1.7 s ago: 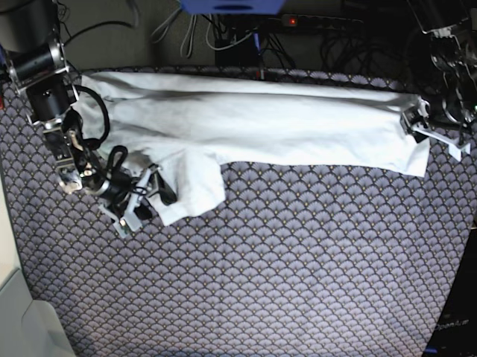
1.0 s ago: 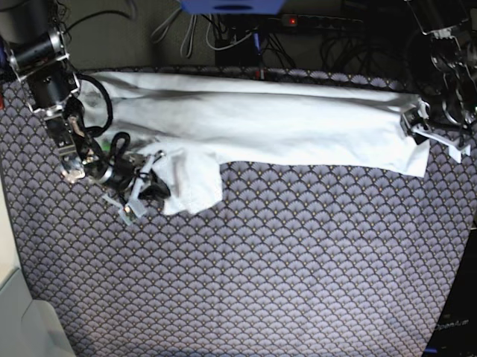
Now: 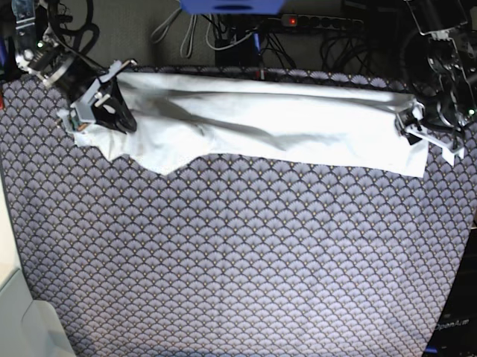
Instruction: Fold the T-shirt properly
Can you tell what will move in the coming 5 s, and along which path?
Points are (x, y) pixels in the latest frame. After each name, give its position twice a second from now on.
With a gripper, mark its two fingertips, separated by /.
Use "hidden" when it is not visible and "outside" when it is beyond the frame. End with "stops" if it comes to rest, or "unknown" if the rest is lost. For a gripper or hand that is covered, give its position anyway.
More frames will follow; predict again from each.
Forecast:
robot's left gripper: (423, 119)/(401, 131) (423, 119)/(401, 131) (423, 118)/(401, 131) (425, 118)/(403, 130) (425, 118)/(403, 130) (425, 118)/(403, 130) (425, 118)/(403, 130) (428, 125)/(405, 137) (447, 128)/(422, 135) (436, 132)/(411, 138) (415, 136)/(406, 138)
robot's right gripper: (136, 128)/(134, 129) (129, 112)/(128, 113) (129, 108)/(127, 110) (130, 99)/(127, 101) (138, 89)/(120, 101) (118, 114)/(98, 125) (150, 114)/(130, 125) (151, 112)/(133, 121) (151, 116)/(133, 125) stops

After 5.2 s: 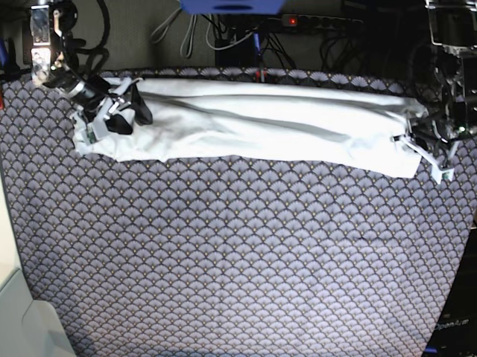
white T-shirt: (245, 125) (231, 125) (214, 126) (201, 126) (198, 126) (197, 125) (194, 125) stops
robot's left gripper: (412, 137)/(409, 138) (389, 155)/(386, 155) (302, 150)/(298, 150) (235, 141)/(231, 141) (215, 143)/(210, 142) (221, 136)/(206, 133) (207, 141)/(178, 131) (242, 166)/(237, 166) (255, 138)/(255, 138) (198, 121)/(198, 121) (241, 159)/(240, 159)

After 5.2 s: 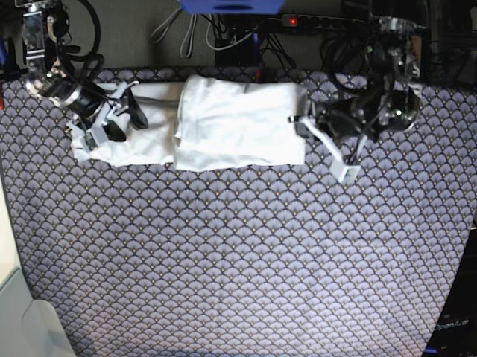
white T-shirt: (192, 123) (192, 123) (192, 123) (192, 123) (192, 123) (192, 123) (193, 123) (196, 125) (201, 127) (212, 125) (250, 125)
robot's left gripper: (299, 134)/(299, 134) (314, 128)/(298, 130) (314, 128)/(295, 130) (315, 128)/(296, 130) (315, 134)/(296, 135) (315, 134)/(296, 135) (315, 134)/(295, 135) (314, 133)/(297, 135) (307, 124)/(305, 124) stops
robot's right gripper: (145, 125)/(127, 137) (118, 145)/(88, 158) (105, 132)/(74, 140) (89, 120)/(59, 126) (113, 118)/(84, 127) (117, 121)/(88, 129) (125, 118)/(99, 125) (119, 124)/(115, 125) (134, 129)/(129, 132) (167, 118)/(163, 121) (264, 105)/(260, 109)

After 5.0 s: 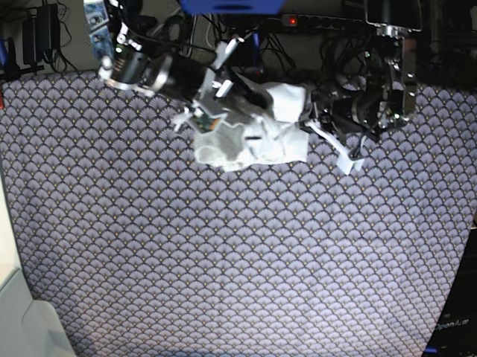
white T-shirt: (250, 125) (247, 127) (254, 126) (262, 126) stops
robot's left gripper: (303, 124)/(301, 124) (296, 125)/(294, 126) (313, 131)/(311, 131) (323, 134)/(322, 135) (334, 131)/(314, 137) (386, 126)/(359, 148) (427, 115)/(406, 143) (425, 110)/(405, 139) (423, 109)/(402, 138) (423, 110)/(402, 139) (423, 113)/(403, 142)
robot's right gripper: (264, 105)/(260, 109) (261, 122)/(258, 126) (273, 117)/(270, 121) (292, 105)/(279, 124) (294, 103)/(278, 126) (297, 107)/(280, 132) (300, 103)/(285, 128) (312, 82)/(300, 111) (312, 82)/(302, 115) (232, 163)/(211, 192) (231, 116)/(211, 143)

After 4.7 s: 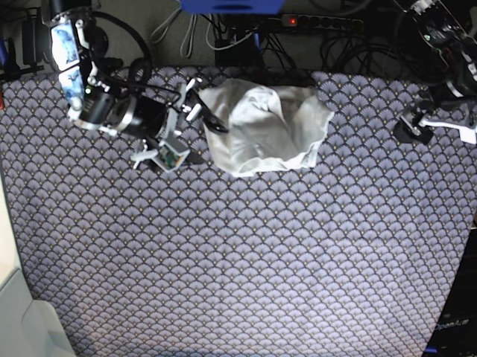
white T-shirt: (265, 126) (265, 126) (268, 127) (269, 126) (269, 126) (269, 126) (270, 126) (273, 125) stops
robot's left gripper: (422, 110)/(402, 139) (423, 113)/(403, 142) (423, 112)/(403, 141) (424, 108)/(403, 136) (424, 109)/(403, 137) (423, 108)/(403, 137) (423, 109)/(403, 137) (423, 108)/(403, 137) (425, 110)/(404, 139) (419, 127)/(400, 154) (369, 131)/(344, 146)
robot's right gripper: (223, 131)/(203, 158) (243, 105)/(225, 132) (288, 81)/(276, 112) (315, 74)/(306, 109) (274, 89)/(262, 122) (275, 105)/(271, 115) (282, 110)/(279, 117) (300, 94)/(298, 100) (306, 101)/(304, 107) (299, 102)/(291, 126) (263, 119)/(250, 143)

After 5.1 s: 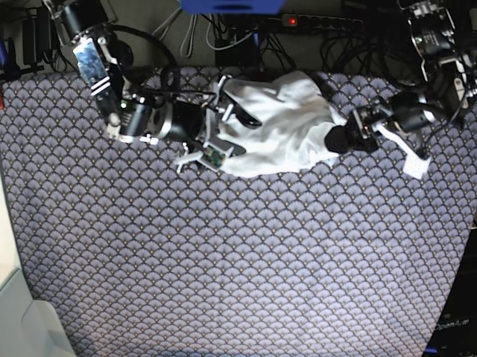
white T-shirt: (276, 126) (274, 126) (271, 126) (267, 128) (262, 130) (257, 132) (251, 139) (234, 167) (218, 184) (212, 186) (213, 188)
robot's left gripper: (359, 135)/(332, 148) (348, 127)/(311, 133) (324, 129)/(286, 131) (323, 125)/(286, 131) (308, 132)/(273, 140) (288, 133)/(276, 135) (285, 151)/(274, 150) (255, 197)/(246, 189) (216, 212)/(214, 202) (208, 226)/(203, 195) (198, 241)/(196, 203)
robot's right gripper: (257, 122)/(244, 146) (256, 120)/(243, 143) (252, 120)/(239, 143) (243, 125)/(229, 149) (228, 143)/(213, 165) (200, 168)/(182, 188) (144, 198)/(123, 211) (101, 198)/(80, 207) (76, 186)/(55, 193) stops

